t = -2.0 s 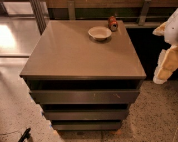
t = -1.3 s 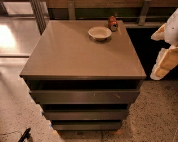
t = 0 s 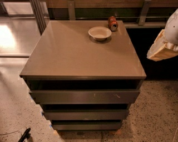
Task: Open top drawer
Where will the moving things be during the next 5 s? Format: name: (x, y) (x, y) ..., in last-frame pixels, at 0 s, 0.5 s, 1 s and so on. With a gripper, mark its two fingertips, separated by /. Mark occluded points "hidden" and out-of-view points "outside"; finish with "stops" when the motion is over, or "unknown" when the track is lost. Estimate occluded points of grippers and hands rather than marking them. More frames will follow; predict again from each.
robot gripper: (148, 58)/(148, 55) (135, 81)/(135, 78) (130, 93)/(130, 90) (125, 97)/(124, 95) (117, 96)/(116, 93) (117, 97)/(116, 95) (116, 101)/(115, 98) (115, 99)/(114, 97) (114, 99)/(114, 97) (114, 101)/(114, 95) (115, 107)/(115, 90)

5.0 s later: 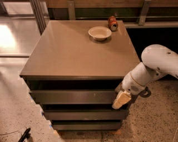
grey top drawer: (85, 94) (85, 94) (85, 94) (85, 94) (85, 94) (84, 95) (84, 96) (84, 96) (84, 98) (84, 101) (84, 103)
robot gripper: (115, 107)/(115, 90) (116, 112)/(118, 85) (116, 113)/(118, 84) (115, 114)/(117, 85) (116, 116)/(117, 87) (118, 119)/(117, 89) (118, 120)/(117, 89) (117, 121)/(116, 90) (119, 124)/(116, 92) (121, 127)/(117, 96) (124, 131)/(118, 99)

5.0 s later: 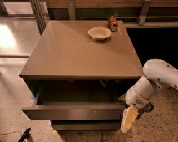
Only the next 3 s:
grey top drawer: (84, 103) (84, 105) (83, 106) (83, 109) (83, 111) stops
robot gripper: (124, 131)/(118, 99) (129, 137)/(122, 103) (132, 141)/(125, 106) (137, 141)/(126, 111) (143, 141)/(129, 115) (144, 141)/(129, 117) (144, 141)/(129, 118)

